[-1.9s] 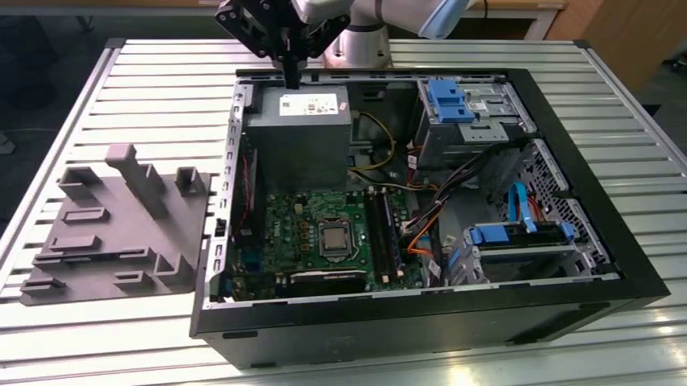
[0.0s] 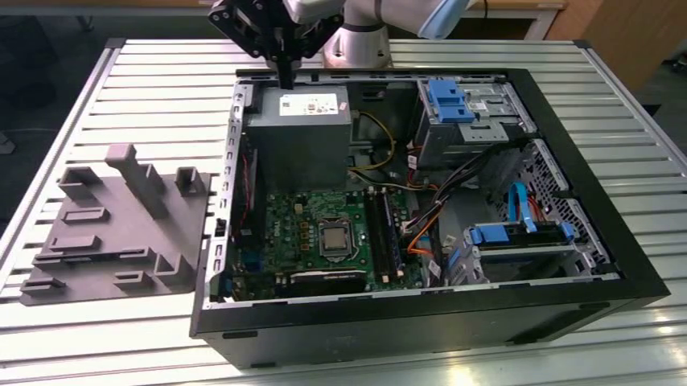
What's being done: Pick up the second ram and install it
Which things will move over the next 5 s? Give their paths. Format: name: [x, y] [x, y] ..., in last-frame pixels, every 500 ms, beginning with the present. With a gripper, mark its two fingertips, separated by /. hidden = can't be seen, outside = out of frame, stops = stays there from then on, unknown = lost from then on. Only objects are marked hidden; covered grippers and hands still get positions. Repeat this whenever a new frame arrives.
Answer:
gripper: [288, 82]/[288, 82] [287, 82]/[286, 82] [286, 82]/[285, 82] [284, 82]/[283, 82] [281, 82]/[280, 82] [278, 82]/[277, 82] [275, 82]/[274, 82] [272, 83]/[272, 83] [270, 83]/[269, 83] [266, 83]/[266, 83] [262, 83]/[262, 83]

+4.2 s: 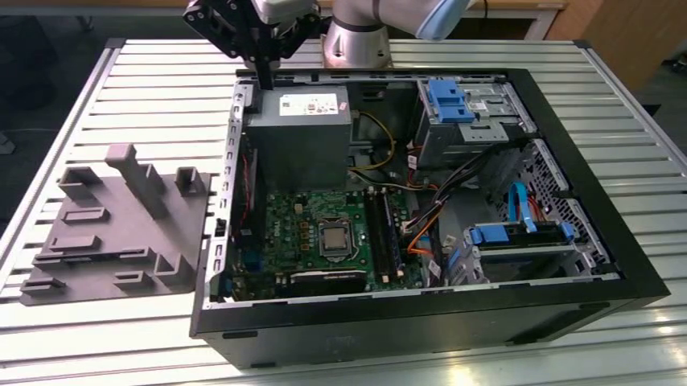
gripper: [268, 83]/[268, 83] [265, 83]/[264, 83] [261, 83]/[260, 83] [257, 83]/[256, 83] [253, 83]/[252, 83] [249, 83]/[248, 83] [245, 83]/[245, 83] [240, 83]/[239, 83] [236, 83]/[235, 83] [232, 83]/[231, 83] [228, 83]/[228, 83]

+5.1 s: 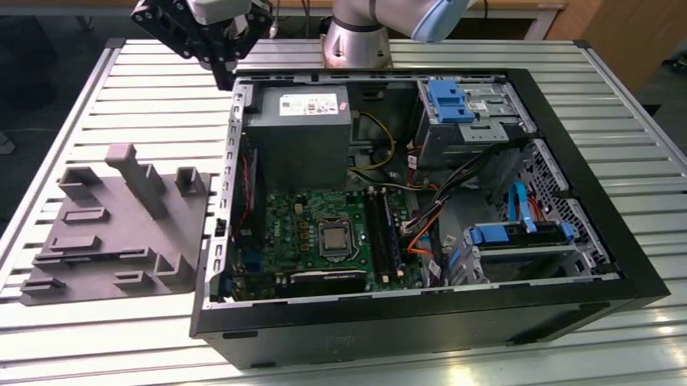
gripper: [227, 83]/[227, 83] [224, 83]/[223, 83] [220, 83]/[219, 83] [216, 84]/[215, 84] [212, 84]/[211, 84] [208, 84]/[207, 84] [204, 84]/[203, 84] [200, 84]/[199, 84] [197, 84]/[196, 84] [193, 84]/[193, 84] [189, 84]/[189, 84]

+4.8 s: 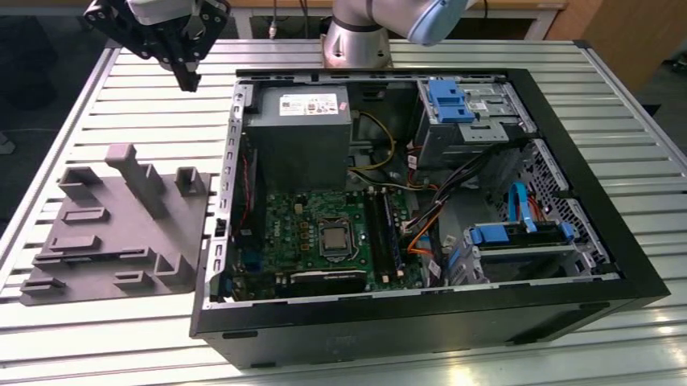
gripper: [191, 84]/[190, 84] [187, 84]/[187, 84] [184, 84]/[183, 84] [180, 84]/[179, 84] [175, 84]/[175, 84] [171, 84]/[170, 84] [166, 85]/[166, 85] [162, 85]/[162, 85] [158, 85]/[157, 85] [154, 85]/[153, 85] [150, 85]/[149, 85]

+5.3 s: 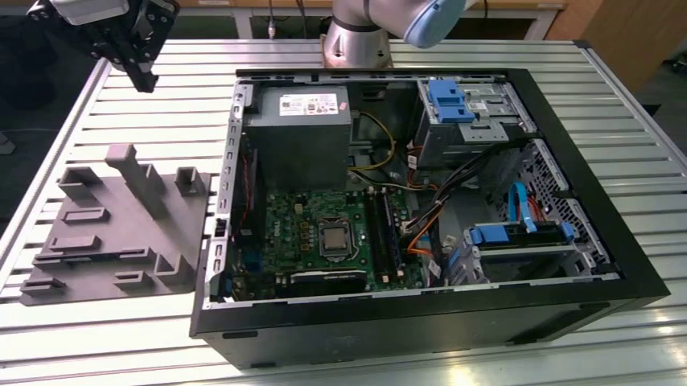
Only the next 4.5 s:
gripper: [148, 85]/[147, 85] [144, 85]/[143, 85] [140, 85]/[139, 85] [136, 85]/[135, 85] [132, 85]/[131, 85] [128, 85]/[127, 85] [124, 85]/[123, 85] [120, 86]/[119, 86] [117, 86]/[116, 86] [114, 87]/[113, 87]

